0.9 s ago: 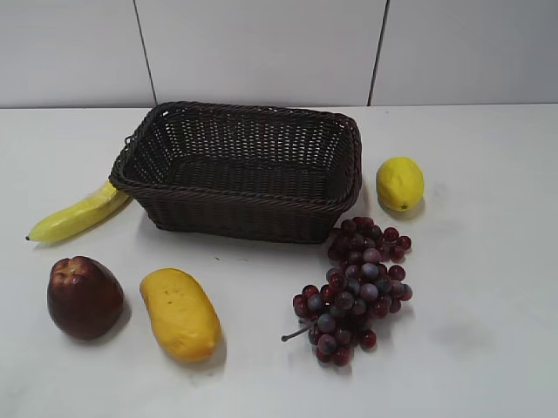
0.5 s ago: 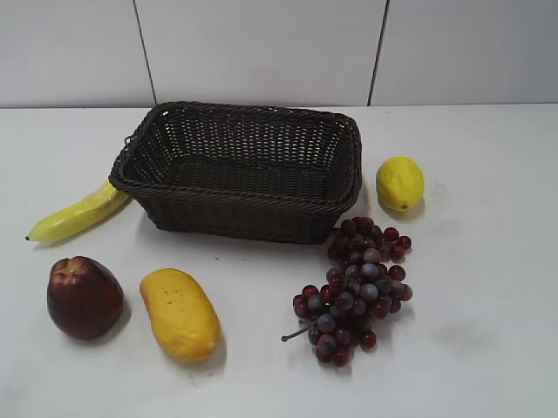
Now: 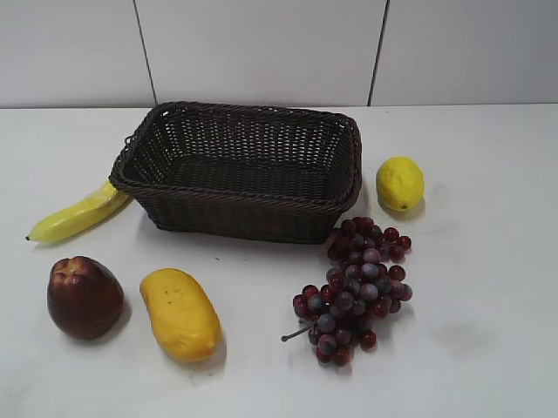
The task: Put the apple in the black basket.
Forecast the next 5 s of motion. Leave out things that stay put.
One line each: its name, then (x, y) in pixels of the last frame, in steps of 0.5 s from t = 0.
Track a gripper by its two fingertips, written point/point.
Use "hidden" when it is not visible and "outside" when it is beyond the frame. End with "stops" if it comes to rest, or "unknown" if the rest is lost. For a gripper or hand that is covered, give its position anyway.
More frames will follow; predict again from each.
dark red apple: (85, 298) (85, 298) (85, 298) (85, 298) (85, 298) (85, 298) (84, 298) (82, 299) (73, 279) (113, 115) (177, 107)
robot's left gripper: outside outside outside outside/(54, 276) (34, 258)/(85, 290) (47, 283)/(94, 317) (57, 280)/(99, 311) (56, 283)/(93, 311) (47, 260)/(86, 288) (63, 103)/(110, 123) (169, 68)/(213, 78)

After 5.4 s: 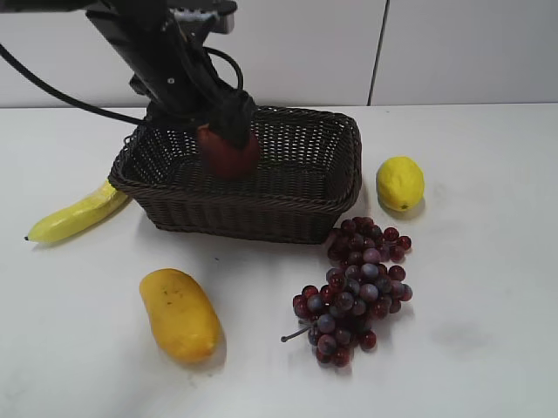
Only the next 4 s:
dark red apple: (228, 148) (235, 165) stops
robot's left gripper: (210, 138)/(248, 150) (213, 151)/(254, 166) (202, 136)/(247, 152) (110, 73)/(163, 95) outside/(37, 99) outside outside stops

